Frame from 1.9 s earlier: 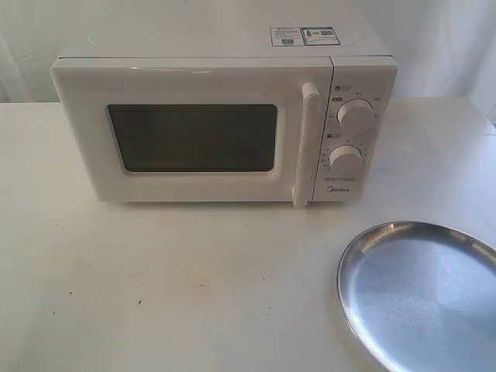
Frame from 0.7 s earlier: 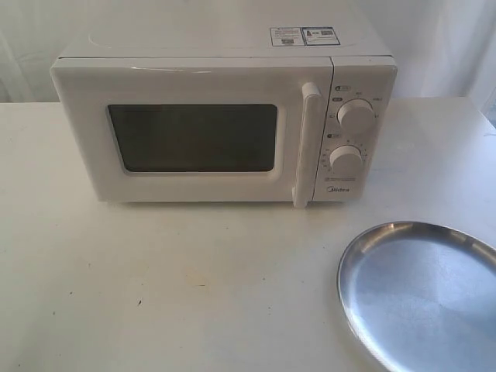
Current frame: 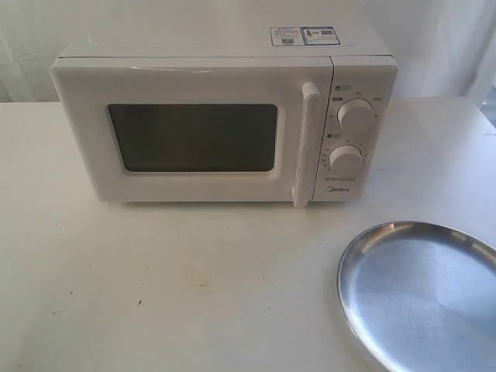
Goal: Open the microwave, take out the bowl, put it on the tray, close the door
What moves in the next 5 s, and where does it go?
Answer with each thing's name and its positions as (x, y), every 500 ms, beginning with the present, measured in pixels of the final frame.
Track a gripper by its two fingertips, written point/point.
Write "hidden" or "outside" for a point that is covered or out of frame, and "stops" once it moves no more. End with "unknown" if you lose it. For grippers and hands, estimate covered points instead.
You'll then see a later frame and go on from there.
robot's right gripper: outside (354, 135)/(354, 135) (325, 166)/(327, 163) (313, 165)/(330, 142) (287, 174)/(300, 155) (285, 171)/(298, 151) (297, 162)/(306, 149) (315, 124)/(315, 124) (329, 145)/(329, 145) (301, 166)/(321, 147) (293, 162)/(312, 146)

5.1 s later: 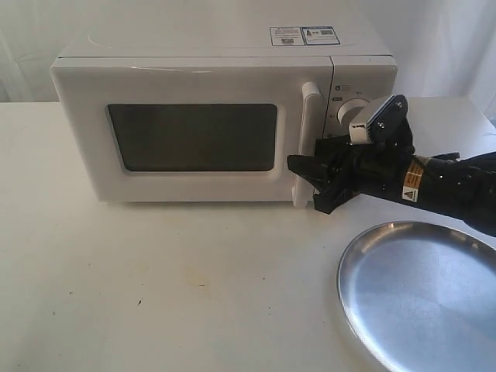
white microwave door: (197, 133) (197, 133) (194, 144) (176, 174) (143, 205) (54, 229) (46, 229) stops
cream bowl: hidden hidden hidden hidden (198, 124) (198, 124) (198, 124) (198, 124) (203, 157) (459, 287) (449, 308)
robot's right gripper: (287, 164)/(303, 148) (286, 161)/(293, 153) (267, 216)/(268, 205) (271, 228)/(273, 217) (282, 281)/(281, 244) (241, 161)/(241, 161) (199, 163)/(215, 129) (185, 158)/(196, 129) (177, 187)/(179, 185) (405, 312)/(409, 309) (418, 319)/(423, 315)

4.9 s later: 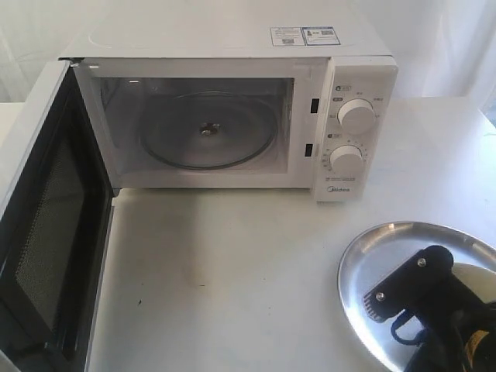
white microwave door: (43, 229) (43, 229) (43, 229) (43, 229) (43, 229) (83, 218) (190, 139) (197, 133) stops
robot's right gripper: (421, 332)/(424, 330) (392, 315)/(430, 290) (201, 183)/(201, 183) outside outside outside (270, 61)/(270, 61) (106, 20)/(106, 20) (250, 92)/(250, 92) (421, 108)/(421, 107) outside

